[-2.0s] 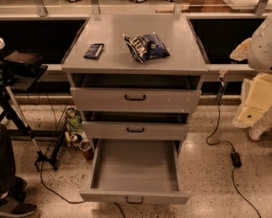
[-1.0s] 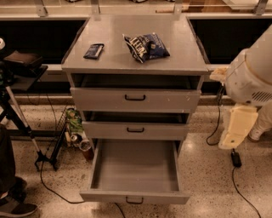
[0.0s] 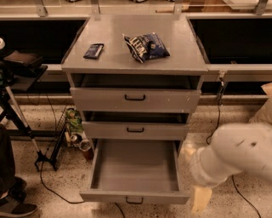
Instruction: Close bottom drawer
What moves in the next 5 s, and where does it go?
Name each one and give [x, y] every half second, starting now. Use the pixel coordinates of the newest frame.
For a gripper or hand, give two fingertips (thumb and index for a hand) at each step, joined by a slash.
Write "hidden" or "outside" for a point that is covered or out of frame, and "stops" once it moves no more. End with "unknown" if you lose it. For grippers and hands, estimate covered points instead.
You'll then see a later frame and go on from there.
robot gripper with yellow fingers: [186, 149]/[196, 213] [169, 193]/[179, 216] [156, 216]/[165, 216] [146, 214]/[153, 216] [140, 210]/[145, 216] [138, 212]/[144, 216] [133, 207]/[139, 215] [127, 204]/[134, 212] [122, 201]/[129, 208] [119, 198]/[125, 206] [117, 197]/[124, 205]

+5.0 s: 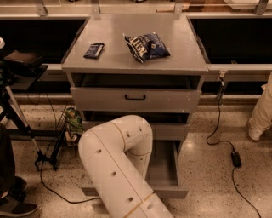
robot gripper with yellow fingers: [117, 197]/[124, 205] [117, 199]/[124, 207] [117, 202]/[124, 211] [111, 203]/[119, 212] [104, 204]/[113, 213] [97, 206]/[107, 215] [94, 206]/[103, 215] [94, 204]/[102, 214] [95, 201]/[104, 210] [98, 199]/[106, 208] [99, 196]/[107, 205]

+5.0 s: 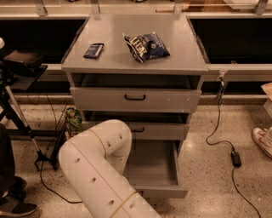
grey drawer with black handle: [135, 165] [135, 163] [136, 162] [135, 157] stops
robot gripper with yellow fingers: [99, 196]/[107, 205] [100, 193]/[108, 202] [100, 190]/[108, 198] [99, 183]/[106, 191] [96, 180]/[104, 188] [96, 180]/[104, 188] [96, 180]/[104, 188] [96, 180]/[104, 188] [96, 180]/[104, 188] [97, 179]/[105, 187] [99, 178]/[106, 185]
human hand: outside outside [14, 190]/[4, 201] [13, 188]/[3, 198] [5, 190]/[1, 197] outside outside outside outside outside outside

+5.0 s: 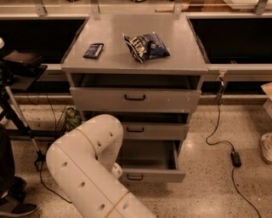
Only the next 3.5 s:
grey drawer with black handle: [136, 155] [136, 154] [136, 152] [136, 150] [136, 146] [136, 141] [136, 138] [136, 138]
robot gripper with yellow fingers: [99, 178]/[106, 185] [99, 176]/[106, 183] [98, 173]/[105, 180] [96, 169]/[104, 176] [95, 163]/[103, 170] [95, 156]/[102, 162] [94, 152]/[101, 158] [93, 154]/[100, 161]

